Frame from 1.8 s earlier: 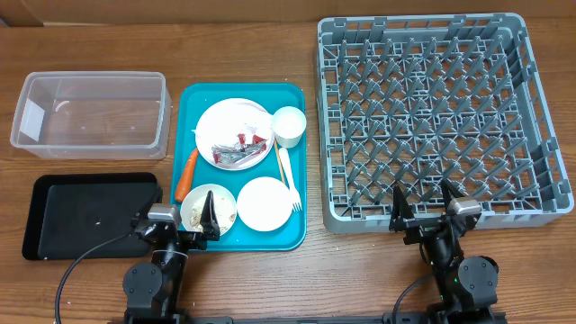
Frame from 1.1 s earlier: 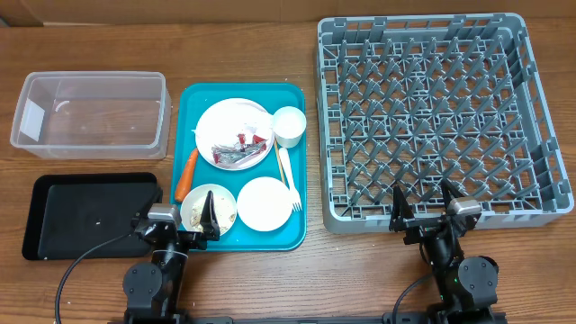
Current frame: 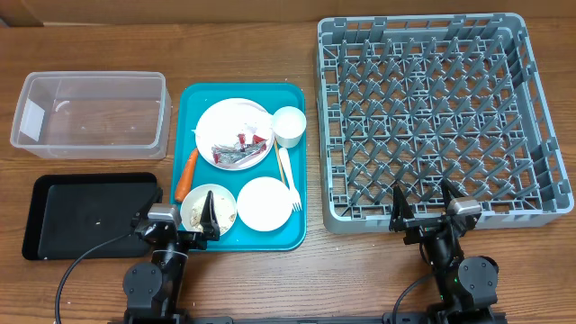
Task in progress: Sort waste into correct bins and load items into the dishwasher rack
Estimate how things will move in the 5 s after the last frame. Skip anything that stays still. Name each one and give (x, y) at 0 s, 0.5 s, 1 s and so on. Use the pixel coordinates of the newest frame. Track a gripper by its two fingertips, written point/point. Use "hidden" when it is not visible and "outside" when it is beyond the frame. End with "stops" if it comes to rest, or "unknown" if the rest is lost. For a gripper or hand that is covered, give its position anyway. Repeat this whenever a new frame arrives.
robot's left gripper: (162, 189)/(209, 192) (162, 189)/(209, 192) (162, 189)/(209, 192) (162, 189)/(209, 192) (162, 189)/(209, 192) (164, 181)/(216, 198) (145, 152)/(203, 162) (178, 155)/(225, 146) (201, 149)/(244, 152) (218, 121)/(254, 140) (225, 142)/(258, 162)

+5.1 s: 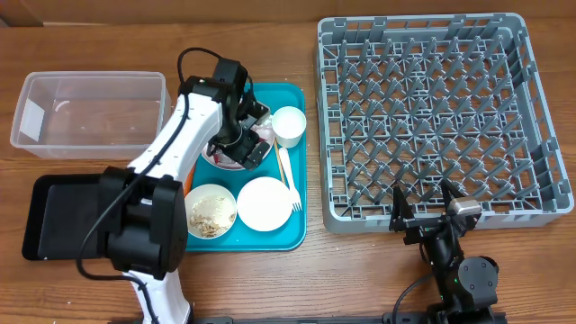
red and silver foil wrapper: (239, 149) (239, 149) (239, 149) (239, 149) (239, 149) (239, 148) (239, 147) (237, 146) (232, 144) (226, 143) (166, 124)
robot's left gripper: (225, 144)/(258, 164) (227, 145)/(255, 162) (229, 145)/(254, 161) (230, 144)/(254, 160) (232, 153)/(248, 163) (234, 150)/(247, 159) (237, 151)/(245, 156) (241, 153)/(241, 153) (239, 152)/(239, 152) (233, 129)/(233, 129) (163, 103)/(163, 103)

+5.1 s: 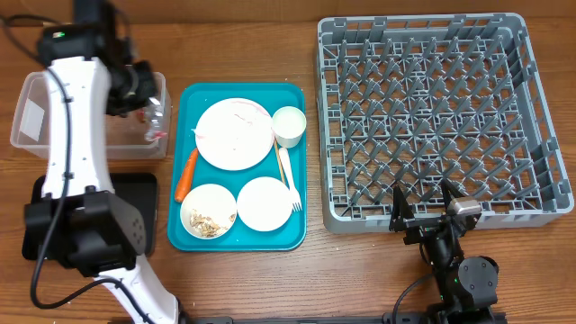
red and silver foil wrapper: (152, 121) (86, 126) (58, 136) (71, 135) (87, 132) stops
robot's left gripper: (144, 104)/(144, 104) (76, 114)/(77, 114) (53, 118)/(53, 118) (76, 123)/(76, 123) (75, 123)/(82, 116) (55, 109)/(78, 87) (145, 81)/(171, 67) (207, 127)/(239, 122) (210, 140)/(240, 135) (215, 146)/(242, 141) (216, 148)/(243, 144)

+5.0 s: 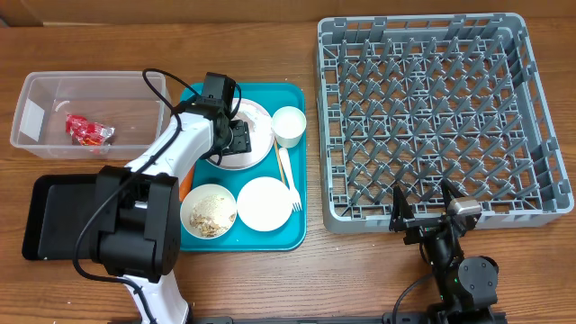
crumpled white napkin: (219, 133) (222, 137) (222, 137) (219, 132) (195, 122) (165, 110) (131, 107) (109, 117) (115, 123) (120, 119) (119, 119)
robot's left gripper: (216, 148)/(243, 144) (220, 148)/(239, 145) (230, 147)/(230, 147) (224, 149)/(225, 148) (216, 110)/(216, 110) (166, 112)/(166, 111) (118, 112)/(118, 112) (105, 120)/(105, 120) (102, 124)/(115, 116) (104, 128)/(128, 115) (156, 78)/(172, 69)

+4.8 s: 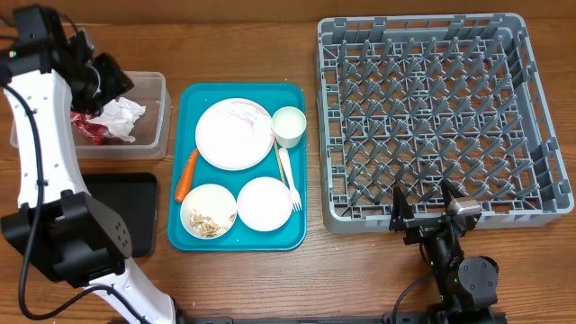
stained white napkin: (248, 114) (248, 114) (248, 114) (248, 114) (250, 115) (252, 119) (250, 120) (210, 98) (157, 112) (125, 129) (122, 132)
robot's left gripper: (118, 94)/(135, 83) (217, 66)/(236, 58) (242, 79)/(265, 71) (242, 110)/(266, 102) (242, 123)/(266, 115) (244, 119)/(254, 116) (245, 119)/(245, 119) (201, 83)/(202, 83) (133, 103)/(133, 103) (114, 132)/(114, 132) (113, 129)/(114, 129)

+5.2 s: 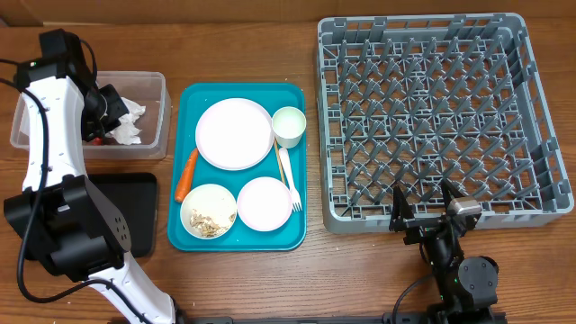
stained white napkin: (124, 131) (130, 134) (137, 138) (139, 140) hidden hidden hidden hidden hidden (132, 133) (132, 133)
robot's left gripper: (116, 127)/(116, 127) (115, 133)/(134, 121) (107, 134)/(137, 115) (146, 148)/(185, 135) (181, 179)/(214, 172) (173, 184)/(205, 178) (170, 175)/(200, 173) (175, 177)/(199, 178) (175, 174)/(197, 175) (179, 176)/(199, 177) (181, 180)/(200, 182)

